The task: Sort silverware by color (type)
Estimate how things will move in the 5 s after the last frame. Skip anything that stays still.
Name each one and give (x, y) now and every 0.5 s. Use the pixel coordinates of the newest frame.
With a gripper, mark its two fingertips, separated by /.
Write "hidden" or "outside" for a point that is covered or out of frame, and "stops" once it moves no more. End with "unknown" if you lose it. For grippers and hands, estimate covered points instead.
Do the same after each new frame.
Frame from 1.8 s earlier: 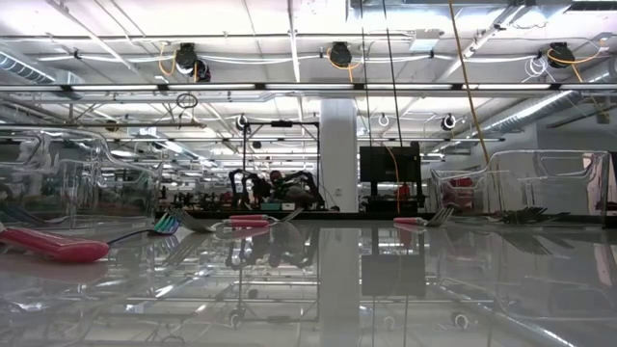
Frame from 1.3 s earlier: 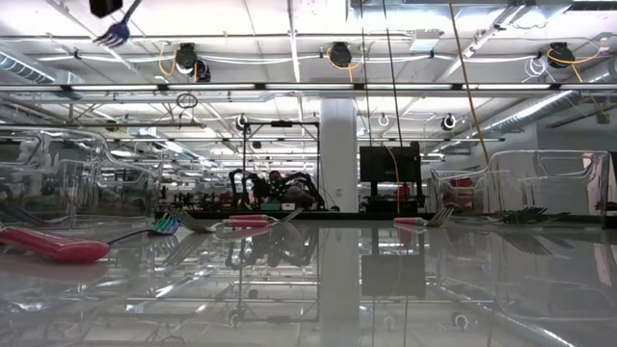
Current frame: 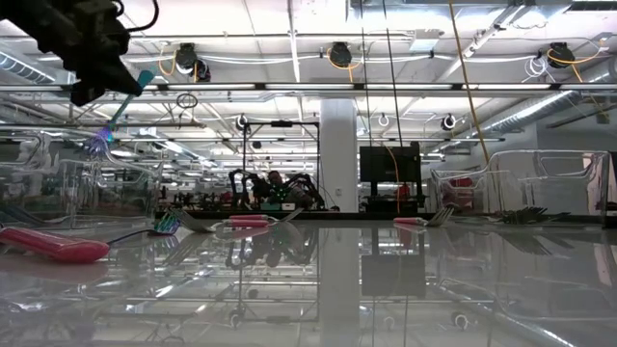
iridescent metal fork: (119, 115) (113, 132) (101, 153) (91, 171) (84, 179) (78, 191) (72, 205) (66, 215) stops
robot's left gripper: (141, 95)/(141, 95) (138, 115)/(138, 115) (126, 142)/(126, 142) (120, 154)/(120, 154) (121, 155)/(121, 154) (113, 169)/(114, 169) (108, 171)/(113, 169) (115, 161)/(119, 158) (135, 91)/(138, 87) (155, 61)/(156, 57) (157, 96)/(161, 82)

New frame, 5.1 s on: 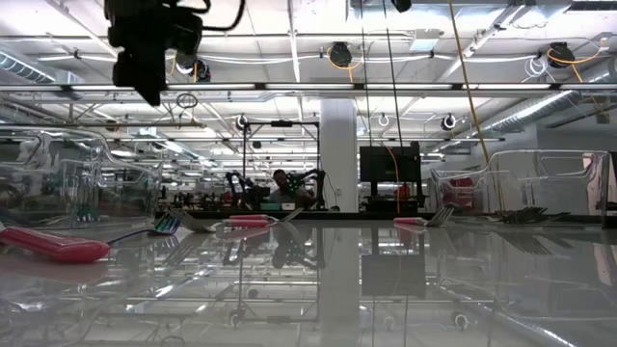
iridescent metal fork: (118, 239) (118, 239) (118, 239) (118, 239) (118, 239) (115, 240) (109, 241) (99, 238) (114, 201) (261, 105) (301, 22)
pink-handled fork: (37, 242) (37, 242) (37, 242) (37, 242) (37, 242) (35, 242) (29, 243) (21, 241) (3, 231) stops
robot's left gripper: (157, 107)/(161, 92) (176, 136)/(183, 120) (167, 171)/(174, 158) (169, 206)/(170, 196) (171, 225)/(169, 217) (175, 223)/(172, 213) (171, 221)/(170, 216) (171, 219)/(171, 219) (181, 169)/(181, 169) (266, 81)/(266, 81) (302, 15)/(302, 15)

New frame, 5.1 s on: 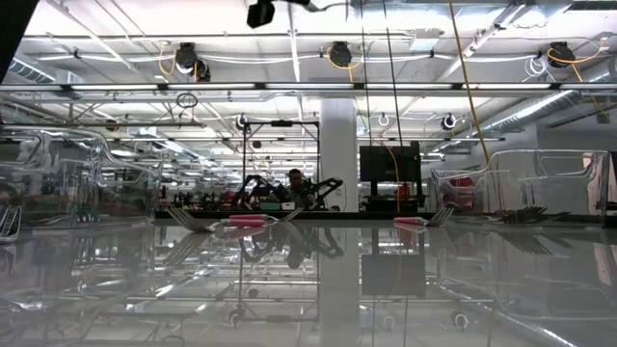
robot's left gripper: (306, 4)/(306, 4) outside outside outside outside outside outside outside outside outside outside

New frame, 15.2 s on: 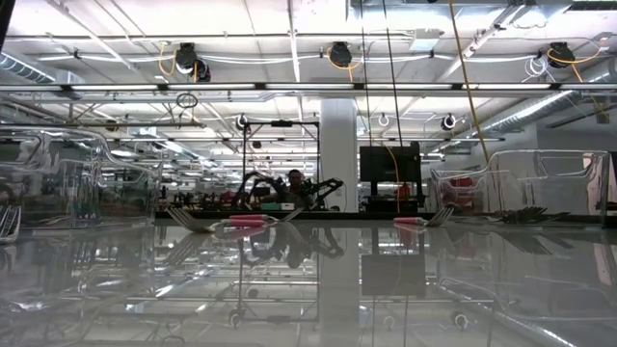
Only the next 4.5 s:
iridescent metal fork: hidden (180, 1) (157, 22) (134, 44) (118, 78) (110, 122) (100, 152) (91, 176) (86, 188) (84, 193)
robot's left gripper: outside outside outside (155, 7)/(155, 7) (150, 52)/(150, 52) (145, 97)/(145, 97) (137, 129)/(137, 129) (135, 144)/(135, 144) (133, 163)/(133, 163) (133, 163)/(139, 161)

